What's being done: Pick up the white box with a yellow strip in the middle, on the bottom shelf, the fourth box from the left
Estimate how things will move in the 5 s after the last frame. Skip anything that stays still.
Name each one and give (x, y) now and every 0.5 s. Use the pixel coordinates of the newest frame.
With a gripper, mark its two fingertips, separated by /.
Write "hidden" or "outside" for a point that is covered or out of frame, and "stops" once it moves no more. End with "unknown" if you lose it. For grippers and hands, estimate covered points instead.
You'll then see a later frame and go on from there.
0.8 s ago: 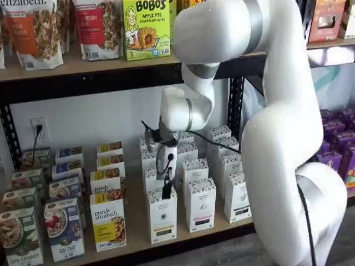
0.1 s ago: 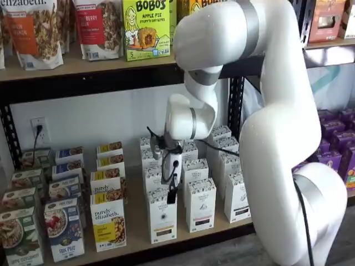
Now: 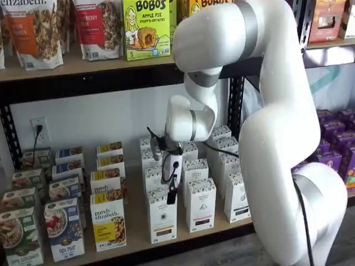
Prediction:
gripper: (171, 201)/(166, 184) (170, 200)/(165, 182) (168, 198)/(163, 181) (169, 197)/(164, 180) (166, 199)/(162, 182) (166, 199)/(162, 182) (168, 201)/(163, 184) (169, 203)/(164, 187) (168, 207)/(163, 191) (166, 208)/(162, 195) (166, 207)/(162, 194)

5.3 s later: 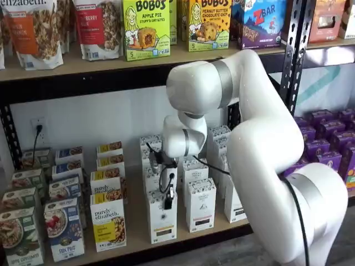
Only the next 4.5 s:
white box with yellow strip: (163, 216) (164, 214) (165, 214) (165, 219) (167, 226) (171, 228) (179, 225) (186, 215) (190, 202) (191, 194)
gripper: (168, 205)/(164, 194) (169, 202)/(166, 193) (170, 201)/(168, 193) (170, 207)/(167, 198) (172, 215)/(169, 206) (178, 215)/(175, 205) (184, 210)/(180, 200) (191, 199)/(187, 190) (197, 184)/(193, 175) (198, 173)/(194, 164)

